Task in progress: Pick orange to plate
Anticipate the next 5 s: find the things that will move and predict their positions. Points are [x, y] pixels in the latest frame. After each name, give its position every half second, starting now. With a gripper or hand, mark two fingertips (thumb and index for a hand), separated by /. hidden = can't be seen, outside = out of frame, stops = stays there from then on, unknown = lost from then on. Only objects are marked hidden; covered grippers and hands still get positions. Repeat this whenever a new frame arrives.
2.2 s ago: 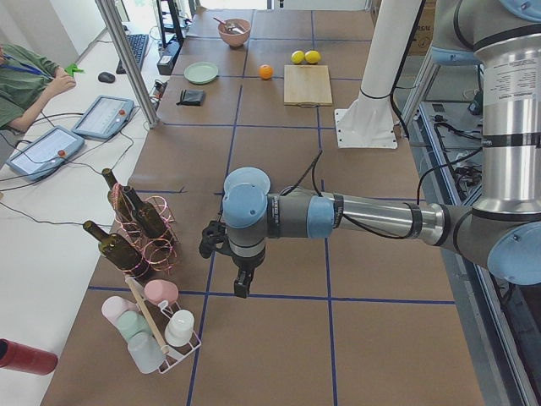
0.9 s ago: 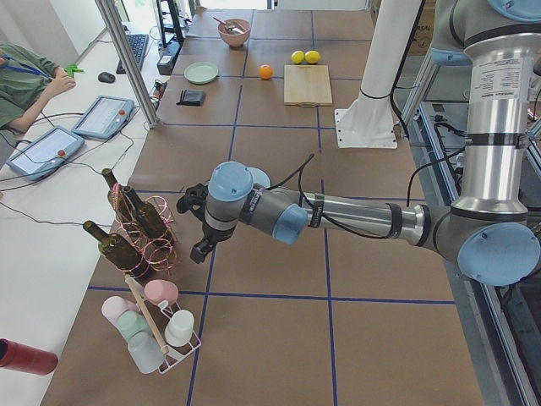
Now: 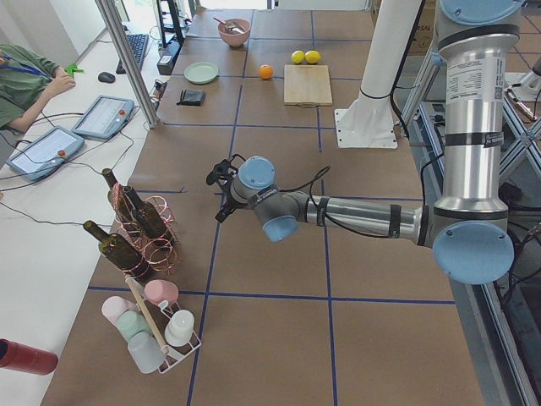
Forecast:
light blue plate: [247, 185] [247, 185] [247, 185] [248, 181] [249, 177] [251, 170] [256, 152] [260, 134] [264, 121] stops
robot's left gripper: [222, 217]/[239, 198] [242, 211]/[248, 192] [250, 210]/[252, 198] [247, 207]/[248, 199] [245, 204]/[245, 200] [247, 186]/[247, 186] [242, 153]/[243, 153] [256, 134]/[256, 134] [261, 135]/[261, 133] [254, 138]/[258, 124] [227, 148]/[239, 133]
robot's right gripper: [277, 10]/[275, 4] [277, 10]/[275, 4] [277, 10]/[275, 4] [277, 10]/[275, 4] [277, 10]/[275, 4] [277, 10]/[275, 4] [276, 10]/[274, 3] [274, 9]/[272, 2] [272, 8]/[269, 2] [269, 7]/[266, 0] [267, 6]/outside

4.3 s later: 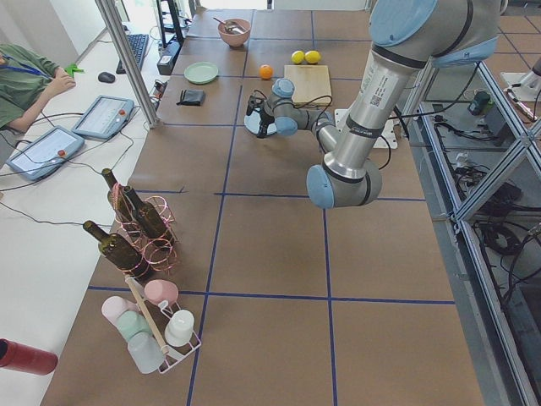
robot's left gripper: [258, 137]/[261, 127] [239, 140]/[248, 125] [208, 178]/[223, 161] [203, 242]/[219, 219] [244, 296]/[254, 264] [251, 314]/[260, 281] [249, 315]/[258, 282] [248, 314]/[258, 281] [247, 312]/[257, 280] stops
robot's right gripper: [270, 8]/[267, 1] [268, 6]/outside [268, 7]/[264, 1] [268, 10]/[264, 5] [266, 17]/[263, 11] [263, 38]/[261, 31] [261, 63]/[259, 54] [262, 72]/[260, 62] [264, 76]/[262, 66] [266, 80]/[263, 69] [267, 82]/[265, 72]

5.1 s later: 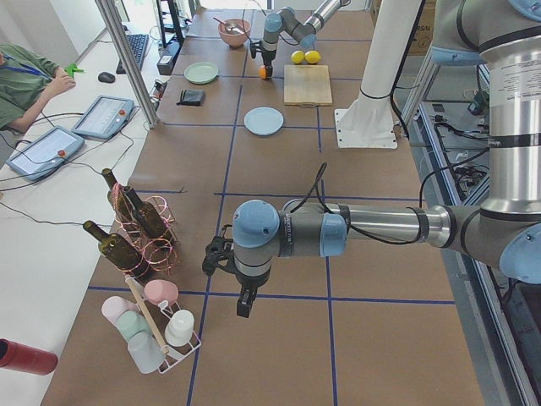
orange: [265, 72] [262, 87] [259, 103] [257, 114] stops
hand on the left: [72, 78]/[75, 83] [47, 66]/[47, 67] [21, 55]/[20, 51] [14, 51]/[12, 45] [43, 60]/[48, 57] [66, 69]/[75, 67] [69, 72]/[76, 73] [71, 75]/[77, 78] stops
robot's right gripper: [267, 83]/[265, 72] [263, 93]/[262, 85] [256, 110]/[258, 100] [258, 126]/[260, 115] [260, 128]/[262, 115] [256, 121]/[258, 107] [244, 77]/[242, 65] [246, 33]/[239, 24] [264, 10]/[259, 2] [283, 6]/outside [286, 7]/outside

